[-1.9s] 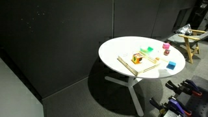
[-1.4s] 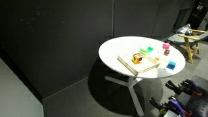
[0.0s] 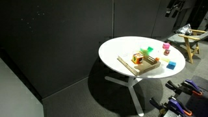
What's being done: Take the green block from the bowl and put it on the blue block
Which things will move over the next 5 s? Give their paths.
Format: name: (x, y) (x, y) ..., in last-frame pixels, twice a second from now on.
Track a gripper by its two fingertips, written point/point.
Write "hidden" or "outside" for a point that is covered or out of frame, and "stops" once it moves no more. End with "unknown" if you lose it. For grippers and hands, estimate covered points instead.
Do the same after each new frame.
gripper: (173, 18)/(167, 18) (170, 20)/(163, 20) (169, 23)/(162, 24) (167, 27)/(162, 28) (168, 29)/(164, 31) (167, 29)/(164, 30) (165, 30)/(162, 32) (162, 34)/(160, 36) (159, 39)/(157, 41) (155, 40)/(154, 43) (153, 40)/(151, 43)

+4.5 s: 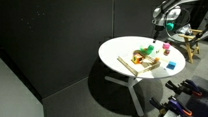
gripper: (156, 40)/(154, 43) (153, 40)/(151, 43) (152, 41)/(150, 44) (152, 42)/(150, 45) (152, 43)/(150, 45) (152, 44)/(150, 46) (152, 44)/(150, 47) (152, 45)/(150, 47) (151, 46)/(150, 48) (151, 46)/(150, 47) (152, 44)/(151, 45)

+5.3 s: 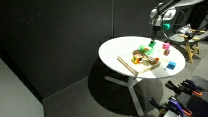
green block: (152, 44) (155, 41) (159, 38) (162, 39) (166, 41) (169, 44) (171, 48) (173, 51) (175, 54) (177, 55) (177, 56)
gripper: (153, 42)/(152, 43) (155, 38)/(154, 39) (160, 35)/(159, 36) (165, 34)/(162, 36) (169, 37)/(166, 39) (171, 41)/(168, 42) (173, 45)/(170, 46) (175, 49)/(172, 50) (178, 52)/(175, 53) stops

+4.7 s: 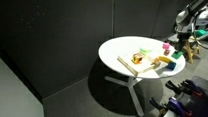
green block: (177, 55) (177, 56) (176, 57) (175, 59) (175, 60) stops
gripper: (179, 52)/(176, 54) (179, 53)/(176, 55) (178, 55)/(175, 56) (177, 56)/(175, 58) (177, 57)/(174, 58) (176, 57)/(174, 59) (176, 57)/(174, 59) (177, 56)/(173, 59) (177, 54)/(173, 56) (178, 50)/(174, 53) (181, 48)/(176, 50)

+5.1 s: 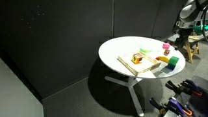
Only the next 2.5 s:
gripper: (181, 47)/(176, 50) (183, 48)/(177, 51) (181, 48)/(176, 52) (181, 45)/(176, 49) (184, 43)/(180, 46) (186, 43)/(181, 47)

